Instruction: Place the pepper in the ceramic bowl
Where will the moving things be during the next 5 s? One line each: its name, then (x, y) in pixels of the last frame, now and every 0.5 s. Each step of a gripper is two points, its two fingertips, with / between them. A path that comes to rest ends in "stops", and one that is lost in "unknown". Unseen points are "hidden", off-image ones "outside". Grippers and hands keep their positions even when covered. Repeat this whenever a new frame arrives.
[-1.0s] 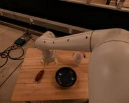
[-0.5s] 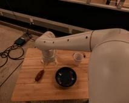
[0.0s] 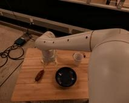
dark red pepper: (40, 76) (40, 76) (40, 76) (40, 76) (40, 76) (40, 76) (40, 76) (40, 76) (41, 76) (43, 74) (49, 70)
robot's right gripper: (45, 67)/(58, 66) (45, 67)/(58, 66) (45, 67)/(58, 66) (43, 68)/(56, 67) (40, 71)/(52, 70) (38, 73)/(49, 72) (37, 73)/(48, 72) (36, 75)/(47, 73) (40, 75)/(45, 74) (43, 73)/(44, 73) (48, 69)/(49, 69)

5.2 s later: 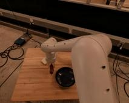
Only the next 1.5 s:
dark red pepper: (52, 69) (59, 69) (63, 73) (65, 76)
robot's right gripper: (52, 67)/(53, 67) (59, 68)/(60, 68) (63, 72)/(65, 72) (61, 74)/(71, 76)

